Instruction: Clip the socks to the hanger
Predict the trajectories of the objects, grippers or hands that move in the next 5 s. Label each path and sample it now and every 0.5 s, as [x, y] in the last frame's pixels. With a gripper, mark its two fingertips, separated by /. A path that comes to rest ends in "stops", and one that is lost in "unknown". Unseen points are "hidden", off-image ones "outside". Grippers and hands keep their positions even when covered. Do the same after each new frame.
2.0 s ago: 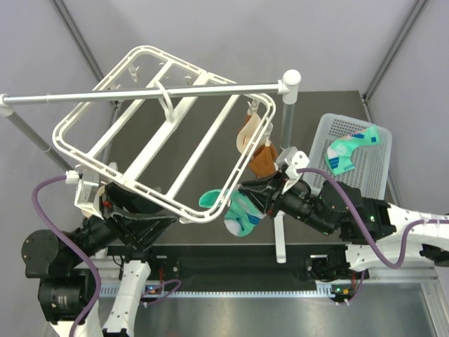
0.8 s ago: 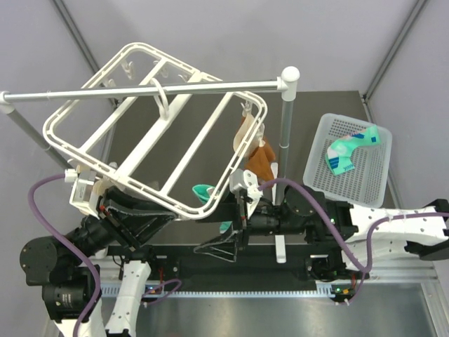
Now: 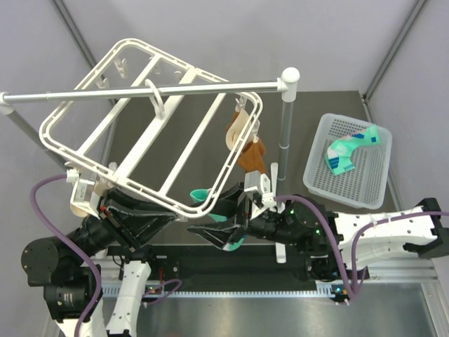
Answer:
green patterned sock: [220, 218] [217, 228] [207, 224] [223, 226] [209, 235] [209, 239] [208, 239] [220, 240] [212, 227] [221, 238] [223, 253]
white clip hanger: [154, 125] [154, 125] [151, 126] [155, 126] [154, 127] [152, 128] [149, 128] [145, 128] [139, 127] [158, 126] [175, 125]
robot's left gripper: [173, 204]/[175, 209] [174, 204]/[175, 210] [174, 205]/[175, 210] [171, 204]/[174, 217] [172, 211]/[175, 226] [174, 213]/[177, 228] [176, 213]/[178, 226] [176, 213]/[177, 219] [176, 210]/[176, 215] stops
robot's right gripper: [188, 227]/[192, 209] [178, 232]/[183, 216] [177, 221]/[180, 213] [178, 222]/[180, 217] [179, 234]/[180, 229] [181, 236]/[181, 231] [178, 235]/[179, 231] [175, 236]/[176, 232] [176, 244]/[179, 221] [227, 245]/[228, 219] [241, 237]/[249, 215]

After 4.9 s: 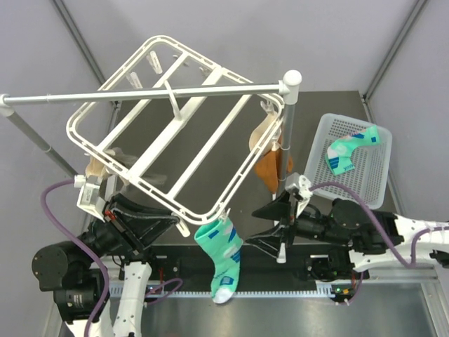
green patterned sock: [222, 256] [230, 238] [230, 236] [223, 235] [230, 232] [224, 236] [229, 227] [224, 236] [229, 228] [229, 226] [229, 223]
green patterned sock: [349, 148] [349, 148] [349, 148] [349, 148] [349, 148] [349, 150] [349, 152] [342, 158] [334, 162] [333, 168] [333, 174]
white clip hanger: [176, 126] [165, 124] [160, 123] [162, 121] [160, 122] [160, 123] [159, 122] [159, 122] [157, 123] [161, 120] [165, 117]
robot's right gripper: [244, 237]/[251, 214] [278, 195]/[294, 187] [306, 177]/[328, 181] [336, 153]/[355, 164] [339, 138]/[357, 152] [340, 133]/[354, 146] [350, 140]/[350, 140] [358, 132]/[358, 132] [341, 148]/[341, 148] [342, 138]/[342, 138] [331, 168]/[336, 172]

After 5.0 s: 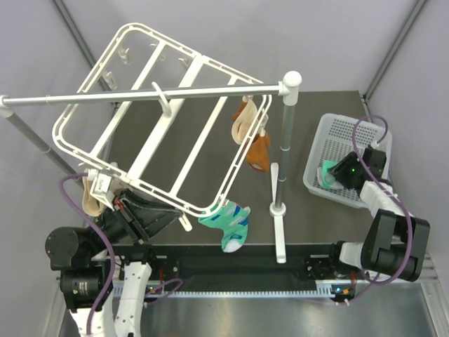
green patterned sock: [229, 223] [222, 232] [227, 227] [224, 230] [227, 227] [224, 229] [221, 235] [226, 226] [223, 230] [220, 230] [219, 231]
green patterned sock: [333, 175] [333, 175] [333, 175] [333, 172] [328, 162] [307, 195] [297, 260] [266, 248] [233, 287] [211, 266] [199, 248]
robot's right gripper: [330, 169]/[337, 176] [339, 156]/[356, 172] [341, 164]/[351, 179] [348, 168]/[348, 168] [360, 125]/[360, 125] [318, 174]/[318, 174] [294, 218]/[294, 218] [276, 239]/[276, 239] [223, 265]/[223, 265] [202, 245]/[202, 245] [195, 233]/[195, 233]

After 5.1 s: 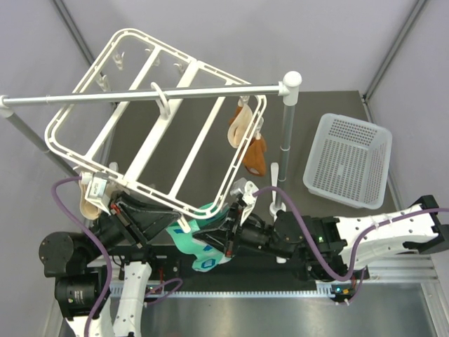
green patterned sock: [219, 231] [219, 232] [218, 232] [217, 234] [216, 234] [218, 234] [219, 234] [221, 233] [219, 231] [217, 222] [217, 232]
green patterned sock: [198, 245] [199, 253] [199, 250] [199, 258] [199, 259] [197, 253] [196, 250] [196, 246] [197, 245] [193, 229] [186, 243]
white clip hanger: [160, 120] [157, 124] [159, 123] [157, 122] [156, 122] [156, 122] [156, 122] [157, 123] [158, 122] [158, 111] [155, 121]
robot's left gripper: [177, 206]/[178, 209] [176, 208]/[177, 211] [176, 208]/[177, 210] [176, 208]/[177, 211] [176, 208]/[177, 211] [177, 208]/[178, 211] [177, 208]/[178, 211] [177, 208]/[178, 210] [173, 206]/[180, 220] [148, 220]/[166, 232] [139, 224]/[159, 229]
robot's right gripper: [195, 233]/[195, 233] [194, 238]/[194, 238] [196, 237]/[196, 237] [194, 244]/[194, 244] [195, 246]/[195, 246] [194, 240]/[194, 240] [193, 233]/[193, 233] [191, 229]/[191, 229] [191, 228]/[193, 223] [202, 239]/[216, 210] [248, 216]/[270, 200]

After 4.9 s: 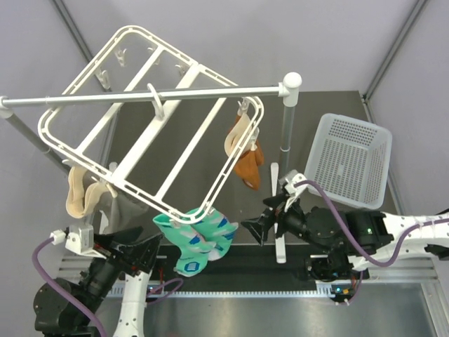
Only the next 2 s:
green patterned sock: [217, 231] [216, 237] [213, 231] [213, 223] [212, 218]
green patterned sock: [187, 244] [184, 233] [182, 223] [183, 216] [184, 213]
white clip hanger: [154, 122] [160, 116] [162, 115] [163, 113] [165, 107]
robot's left gripper: [141, 224]/[160, 229] [147, 225]/[165, 225] [161, 221]/[176, 224] [176, 195]/[182, 202] [175, 195]/[163, 209]
robot's right gripper: [243, 220]/[263, 201] [268, 206]/[292, 201] [274, 217]/[291, 215] [270, 212]/[284, 210] [272, 211]/[284, 209]

